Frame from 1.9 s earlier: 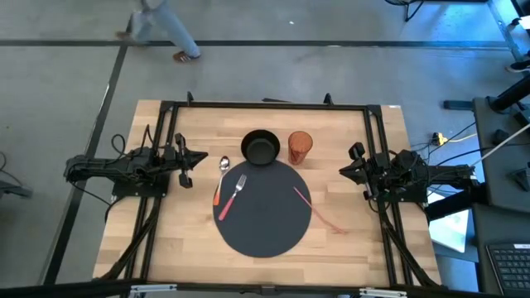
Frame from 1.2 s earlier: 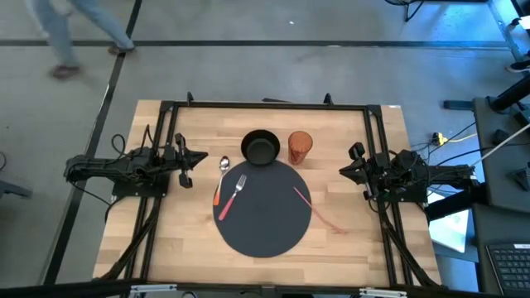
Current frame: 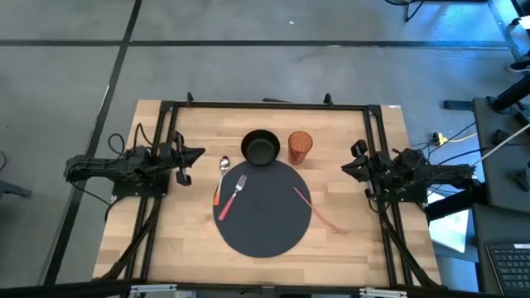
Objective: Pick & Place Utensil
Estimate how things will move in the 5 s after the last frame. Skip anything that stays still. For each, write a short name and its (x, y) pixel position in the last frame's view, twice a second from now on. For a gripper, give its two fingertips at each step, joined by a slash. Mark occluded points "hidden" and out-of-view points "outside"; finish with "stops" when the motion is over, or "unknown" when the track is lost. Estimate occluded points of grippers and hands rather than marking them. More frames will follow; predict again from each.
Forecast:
robot's right gripper: (342, 170)/(342, 168) (330, 169)/(330, 168) (308, 177)/(309, 173) (303, 160)/(304, 153) (304, 149)/(305, 142) (302, 152)/(302, 137) (298, 158)/(298, 145) (298, 156)/(298, 150) (299, 150)/(299, 150) (292, 171)/(292, 170) (287, 203)/(287, 203)

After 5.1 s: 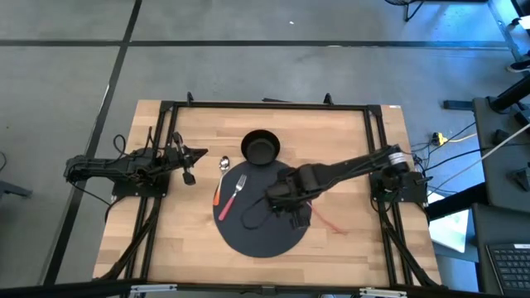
robot's right gripper: (286, 203)/(286, 203) (287, 184)/(287, 183) (283, 179)/(283, 179) (283, 177)/(283, 176) (283, 178)/(283, 175) (283, 182)/(284, 173) (282, 181)/(283, 167) (301, 170)/(304, 154) (313, 216)/(317, 201) (312, 213)/(319, 202) (303, 208)/(310, 198)

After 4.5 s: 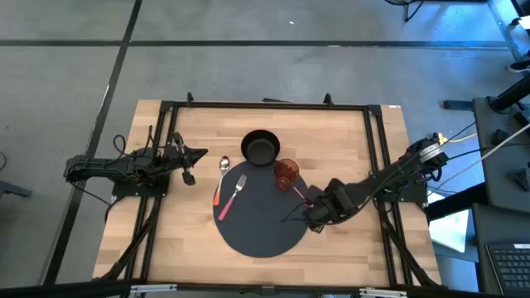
pink straw: (318, 214) (318, 214) (318, 214) (318, 214) (317, 214) (316, 215) (291, 206) (282, 193) (282, 178) (282, 162) (285, 165)
robot's right gripper: (312, 213)/(319, 202) (303, 208)/(310, 198) (301, 210)/(309, 200) (302, 209)/(307, 200) (305, 207)/(306, 206) (303, 212)/(303, 212) (281, 218)/(281, 218) (279, 167)/(279, 167) (280, 154)/(280, 154) (281, 154)/(281, 154) (283, 158)/(283, 158)

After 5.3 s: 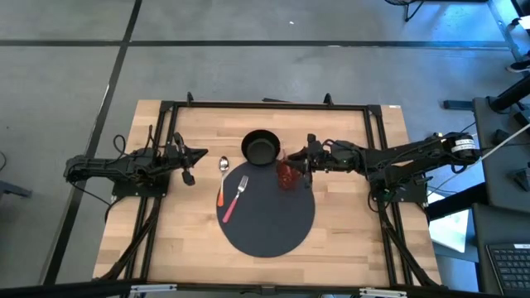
pink straw: (286, 167) (291, 176) stops
black bowl: (260, 147) (260, 147) (260, 147) (260, 147) (260, 147) (260, 147) (260, 147) (260, 147) (260, 147) (261, 146) (254, 134)
robot's left gripper: (207, 150)/(207, 150) (207, 150)/(207, 151) (207, 150)/(207, 151) (208, 153)/(208, 153) (210, 132)/(210, 132) (240, 144)/(240, 144) (242, 147)/(242, 155) (247, 147)/(245, 157) (250, 155)/(248, 165) (251, 154)/(249, 162) (248, 153)/(248, 153)
robot's right gripper: (283, 160)/(284, 156) (284, 161)/(285, 150) (335, 136)/(335, 132) (342, 159)/(342, 158) (337, 154)/(338, 153) (338, 152)/(338, 151) (338, 152)/(338, 151) (340, 151)/(340, 150) (339, 156)/(339, 155) stops

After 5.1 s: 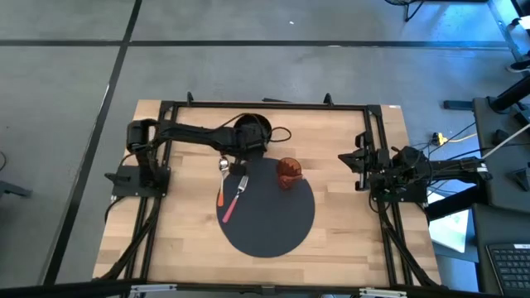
black bowl: (253, 132) (240, 134) (248, 167) (256, 199) (261, 207) stops
robot's left gripper: (248, 151)/(248, 151) (237, 156)/(237, 157) (229, 199)/(229, 199) (247, 220)/(247, 220) (252, 227)/(252, 227) (253, 226)/(252, 227) (256, 225)/(253, 232) (230, 180)/(229, 187) (224, 175)/(224, 175) (226, 178)/(222, 181) (226, 171)/(218, 174)
robot's right gripper: (338, 156)/(338, 156) (337, 157)/(337, 157) (337, 157)/(337, 157) (336, 158)/(336, 157) (335, 160)/(335, 159) (335, 160)/(335, 159) (335, 160)/(335, 159) (334, 160)/(334, 160) (333, 162)/(333, 161) (333, 164)/(333, 164) (333, 167)/(333, 167)

